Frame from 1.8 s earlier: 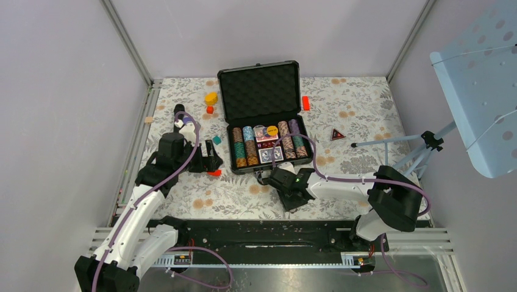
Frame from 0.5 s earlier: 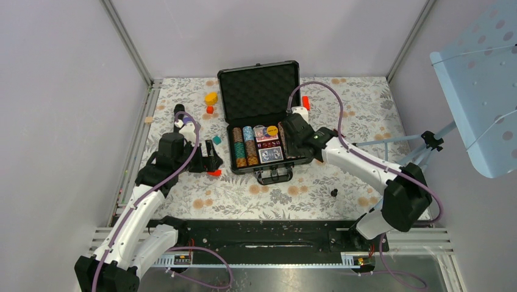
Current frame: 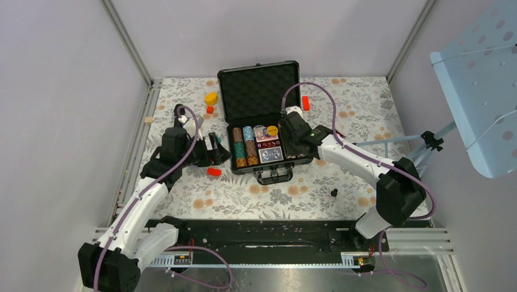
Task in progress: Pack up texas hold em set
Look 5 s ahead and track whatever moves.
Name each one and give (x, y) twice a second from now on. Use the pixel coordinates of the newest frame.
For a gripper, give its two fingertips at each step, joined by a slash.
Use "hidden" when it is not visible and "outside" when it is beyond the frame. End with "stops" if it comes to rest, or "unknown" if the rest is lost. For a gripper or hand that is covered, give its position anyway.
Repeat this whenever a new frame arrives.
robot's left gripper: (215, 156)/(231, 154) (231, 144)/(243, 138) (233, 143)/(244, 137) (233, 144)/(244, 138) stops
robot's right gripper: (288, 150)/(296, 148) (289, 146)/(297, 144) (288, 143)/(296, 141) (285, 145)/(299, 141) (279, 150)/(290, 146) (271, 154)/(280, 151) (273, 156)/(283, 152) (278, 153)/(280, 152) (272, 150)/(284, 146) (270, 156)/(281, 151) (274, 154)/(280, 151)

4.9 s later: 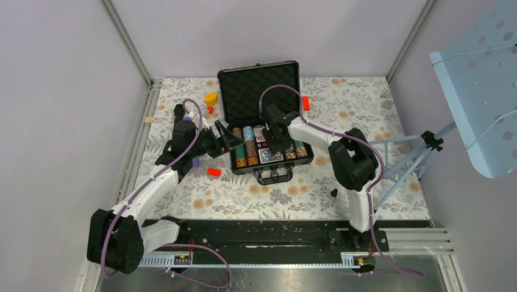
robot's right gripper: (274, 154)/(280, 151) (274, 149)/(281, 146) (286, 144)/(294, 141) (297, 143)/(300, 142) (288, 143)/(298, 141) (263, 150)/(275, 145) (259, 154)/(271, 149) (260, 154)/(267, 150) (260, 153)/(269, 148) (256, 148)/(267, 141) (258, 146)/(268, 141)

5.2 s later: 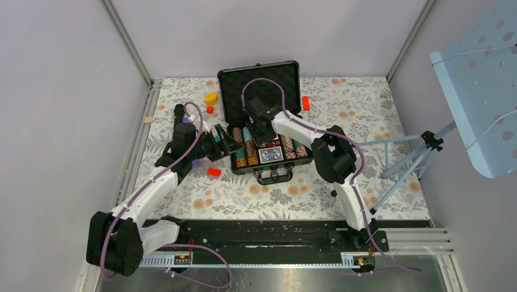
robot's left gripper: (232, 151)/(243, 145) (232, 151)/(243, 145) (233, 151)/(244, 145) (244, 138)/(252, 131) (254, 136)/(259, 128) (260, 138)/(264, 132) (262, 138)/(265, 135) (264, 137)/(265, 135) (265, 136)/(265, 135) (266, 137)/(266, 136) (266, 132)/(266, 132)
robot's right gripper: (259, 145)/(266, 142) (260, 144)/(268, 141) (267, 143)/(275, 140) (267, 142)/(273, 137) (264, 142)/(270, 137) (264, 142)/(270, 137) (264, 142)/(270, 136) (263, 140)/(269, 134) (263, 139)/(269, 134) (261, 141)/(271, 132) (269, 131)/(283, 126)

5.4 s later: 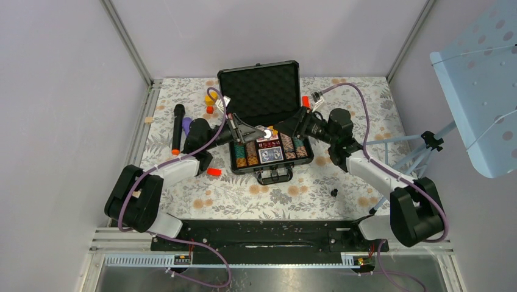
robot's left gripper: (266, 133)/(266, 132) (266, 132)/(266, 131) (267, 131)/(267, 130) (269, 132)/(269, 132) (246, 128)/(250, 124) (222, 143)/(235, 140) (217, 147)/(232, 145) stops
robot's right gripper: (273, 126)/(279, 127) (272, 126)/(273, 127) (271, 130)/(271, 131) (271, 133)/(271, 133) (284, 128)/(284, 128) (310, 139)/(310, 139) (308, 144)/(308, 144) (301, 156)/(301, 156) (303, 155)/(303, 155) stops

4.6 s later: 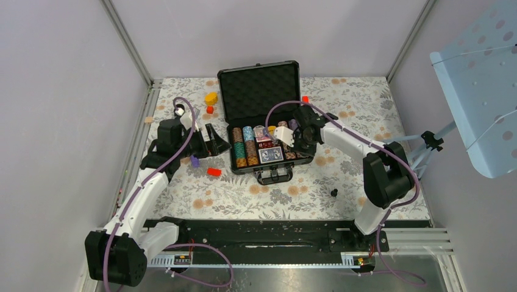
black poker set case: (265, 120) (264, 118) (261, 113) (259, 111) (259, 111) (259, 111) (259, 111) (259, 111) (259, 111) (259, 111) (260, 119)
robot's right gripper: (304, 154)/(304, 154) (302, 153)/(302, 153) (304, 141)/(304, 141) (303, 139)/(303, 139) (299, 143)/(299, 143) (285, 150)/(285, 150) (276, 178)/(276, 178) (286, 199)/(286, 199) (279, 132)/(279, 132) (286, 146)/(286, 146) (271, 159)/(271, 159)

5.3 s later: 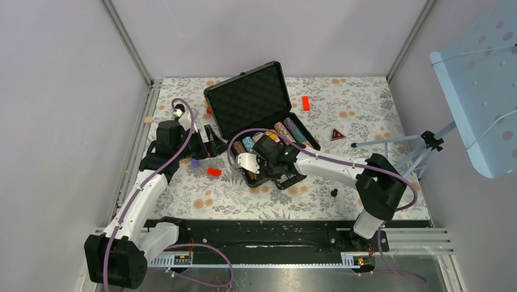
black poker set case: (260, 124) (259, 138) (259, 151) (258, 156) stops
robot's right gripper: (270, 176)/(270, 176) (268, 200)/(268, 200) (271, 214)/(271, 214) (284, 176)/(284, 176) (308, 173)/(308, 173) (309, 175)/(309, 175) (301, 178)/(301, 178) (303, 176)/(303, 176) (299, 175)/(302, 178) (302, 171)/(305, 174) (311, 173)/(311, 173)

